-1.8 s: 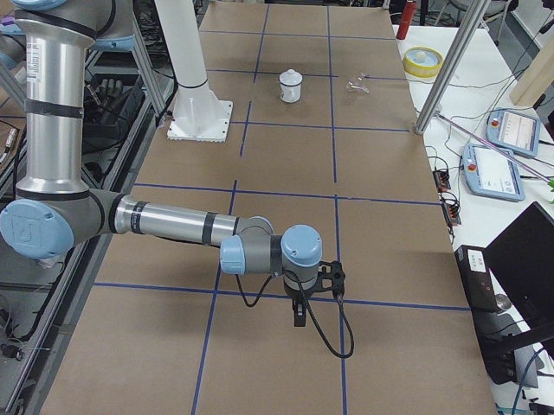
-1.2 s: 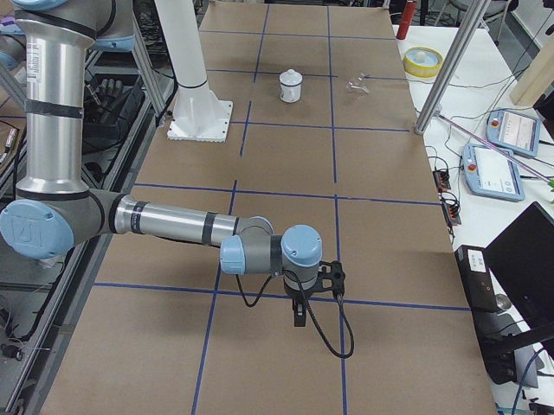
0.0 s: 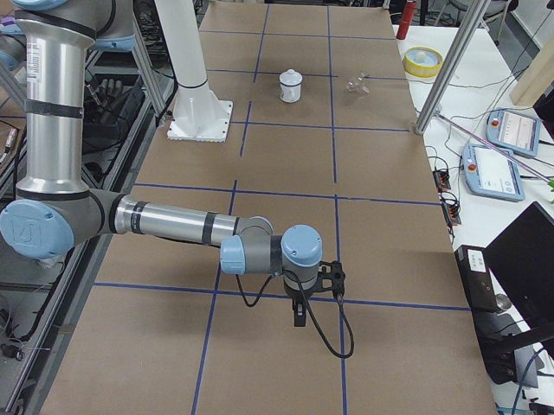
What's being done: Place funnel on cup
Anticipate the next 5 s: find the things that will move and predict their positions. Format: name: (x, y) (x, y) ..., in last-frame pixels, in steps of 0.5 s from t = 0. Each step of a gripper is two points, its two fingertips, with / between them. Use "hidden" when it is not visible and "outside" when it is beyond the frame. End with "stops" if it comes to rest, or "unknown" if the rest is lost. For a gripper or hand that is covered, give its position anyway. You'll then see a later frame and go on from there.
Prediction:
robot's left gripper: outside/(321, 5) (316, 32)/(313, 38) (295, 61)/(295, 69) (291, 68)/(292, 77) (293, 70)/(294, 80) (293, 71)/(294, 80) (293, 72)/(294, 81) stops

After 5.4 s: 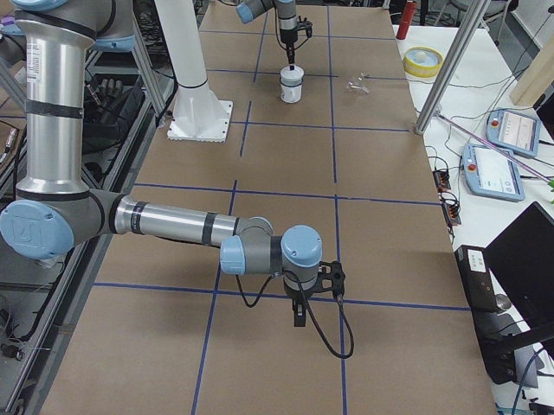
white lid with knob: (292, 72) (288, 71) (285, 70) (282, 71) (280, 75) stops
robot's left gripper: (291, 70)/(292, 74) (286, 56)/(286, 59) (284, 64)/(284, 68) (280, 72)/(279, 75) (279, 74)/(279, 78) (282, 69)/(280, 77) (298, 58)/(299, 64) (322, 71)/(332, 70) (341, 85)/(354, 81) (351, 86)/(363, 81) (356, 83)/(367, 78)

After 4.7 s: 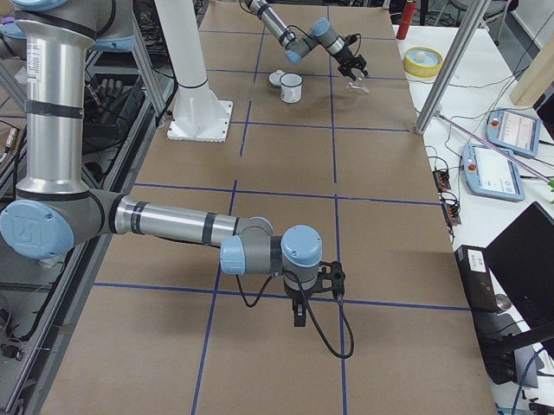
clear funnel: (357, 85) (357, 85) (358, 77) (359, 69) (349, 60) (323, 50) (306, 50) (298, 61) (291, 72) stops
robot's left gripper: (354, 84)/(365, 79) (357, 83)/(367, 78) (362, 82)/(364, 81) (367, 72)/(368, 71) (358, 54)/(358, 53) (330, 43)/(330, 43) (309, 52)/(309, 53) (300, 68)/(300, 69) (292, 81)/(293, 81) (293, 87)/(293, 87) (293, 88)/(293, 88)

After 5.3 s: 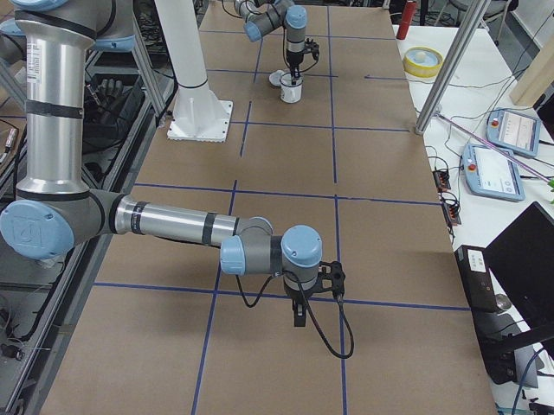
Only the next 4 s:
robot's left gripper: (293, 88)/(293, 89) (292, 81)/(294, 88) (307, 50)/(304, 60) (319, 15)/(313, 24) outside outside stops

